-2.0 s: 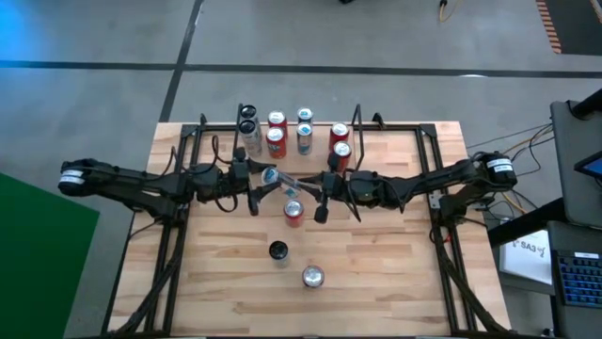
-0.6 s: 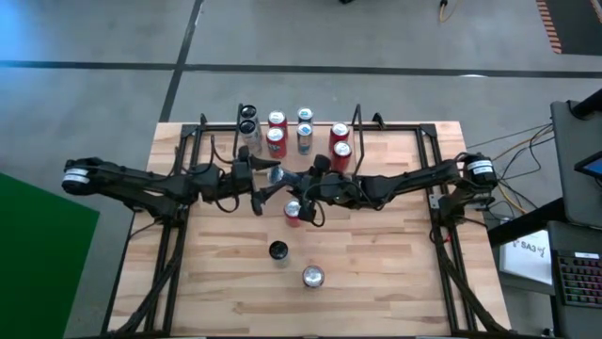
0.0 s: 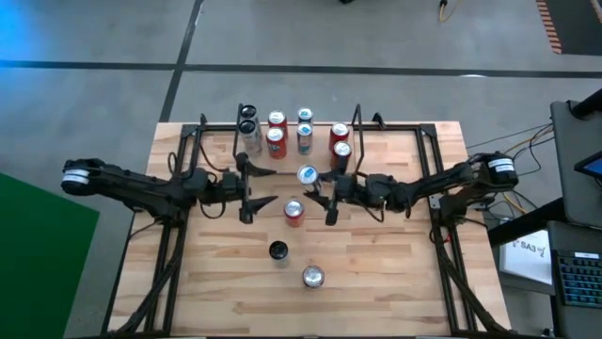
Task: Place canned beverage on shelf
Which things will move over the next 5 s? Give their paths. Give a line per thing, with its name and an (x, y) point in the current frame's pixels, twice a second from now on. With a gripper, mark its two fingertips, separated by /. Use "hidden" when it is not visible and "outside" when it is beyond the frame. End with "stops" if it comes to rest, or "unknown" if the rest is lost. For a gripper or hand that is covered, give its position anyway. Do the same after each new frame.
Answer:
slim silver and blue can: (309, 182) (300, 189) (299, 189) (298, 190) (291, 191) (284, 191) (284, 192) (286, 186) (293, 167) (299, 166) (303, 158)
robot's left gripper: (276, 172)/(278, 195) (290, 177)/(290, 200) (303, 178)/(304, 201) (304, 181)/(305, 197) (286, 176)/(289, 191) (284, 180)/(288, 195) (285, 181)/(289, 198) (280, 172)/(287, 194) (265, 164)/(273, 187) (247, 157)/(256, 180) (244, 150)/(254, 174)
robot's right gripper: (304, 190)/(307, 177) (295, 196)/(296, 182) (294, 197)/(296, 183) (294, 200)/(296, 180) (296, 196)/(300, 174) (283, 203)/(285, 179) (277, 196)/(278, 181) (278, 188)/(280, 173) (286, 166)/(289, 153) (291, 164)/(296, 152) (294, 155)/(301, 145)

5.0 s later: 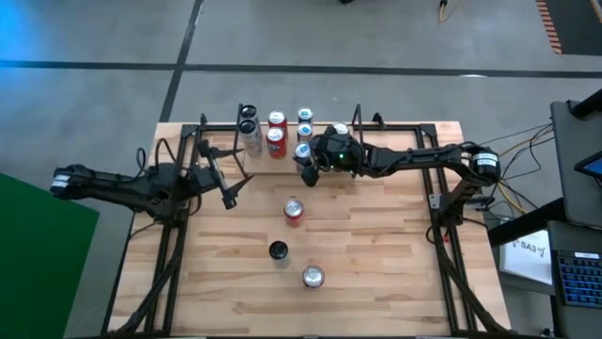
robot's right gripper: (294, 155)/(301, 145) (298, 155)/(305, 146) (295, 155)/(303, 146) (295, 155)/(303, 146) (295, 155)/(303, 146) (296, 155)/(304, 145) (297, 154)/(305, 144) (297, 154)/(305, 144) (296, 155)/(306, 143) (294, 152)/(304, 139) (292, 145)/(302, 131)

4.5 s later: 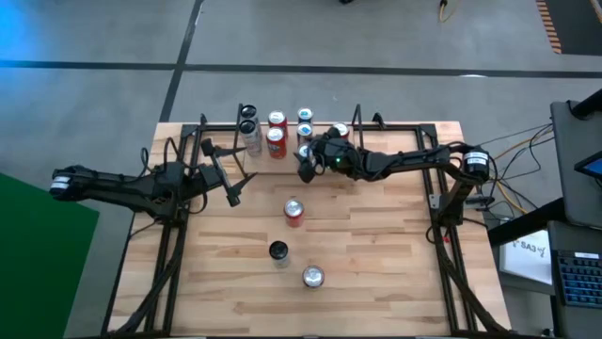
robot's right gripper: (294, 152)/(304, 139) (292, 145)/(302, 131) (294, 160)/(300, 147) (308, 166)/(309, 165) (310, 162)/(310, 162) (310, 161)/(310, 161) (308, 166)/(308, 166) (307, 156)/(307, 156) (306, 155)/(306, 155) (305, 153)/(305, 153) (304, 149)/(304, 149)

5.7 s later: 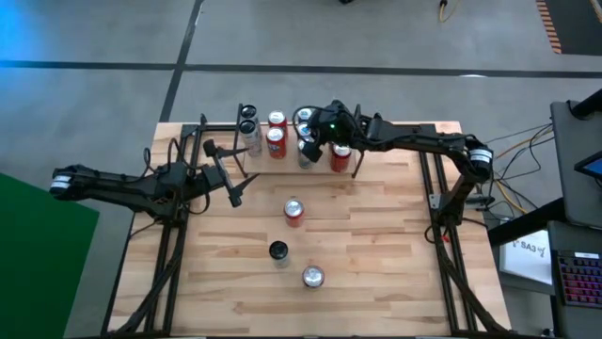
robot's left gripper: (249, 149)/(259, 172) (249, 150)/(259, 172) (249, 150)/(259, 172) (249, 150)/(259, 172) (249, 150)/(259, 172) (249, 150)/(259, 172) (249, 150)/(259, 172) (249, 150)/(259, 172) (249, 150)/(259, 172) (251, 153)/(260, 176) (262, 162)/(268, 186)
robot's right gripper: (307, 127)/(307, 127) (299, 128)/(299, 128) (303, 126)/(303, 126) (305, 126)/(305, 126) (308, 127)/(308, 127) (310, 128)/(310, 128) (310, 127)/(310, 127) (311, 129)/(311, 129) (306, 124)/(306, 124) (308, 146)/(308, 146) (314, 175)/(314, 175)

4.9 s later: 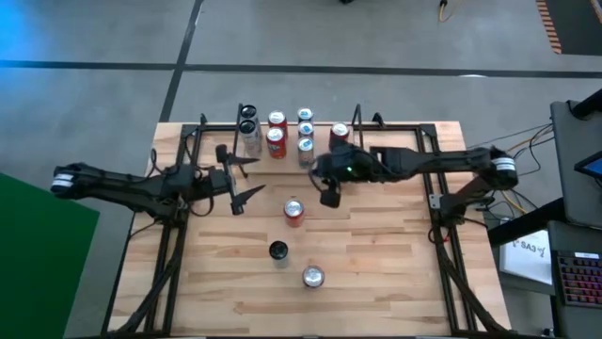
robot's left gripper: (259, 160)/(265, 184) (272, 173)/(275, 196) (282, 185)/(284, 207) (286, 190)/(288, 212) (287, 190)/(289, 212) (287, 189)/(289, 215) (288, 189)/(289, 215) (295, 195)/(296, 221) stops
robot's right gripper: (311, 173)/(311, 173) (323, 186)/(323, 186) (319, 182)/(319, 182) stops

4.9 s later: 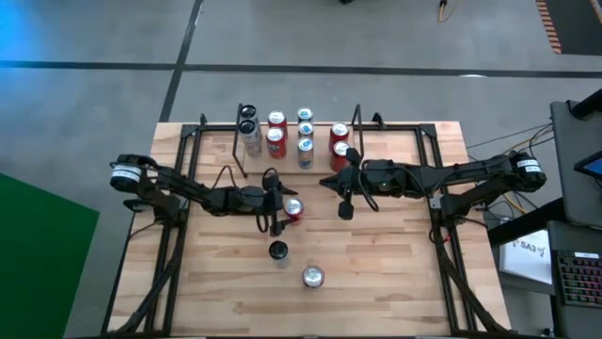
red soda can: (293, 211) (292, 208) (281, 194) (274, 181) (274, 175) (274, 169) (275, 165) stops
robot's left gripper: (298, 195)/(300, 219) (298, 197)/(299, 215) (286, 180)/(291, 198) (264, 163)/(275, 177) (259, 158)/(273, 169) (265, 155)/(278, 165) (268, 150)/(283, 160) stops

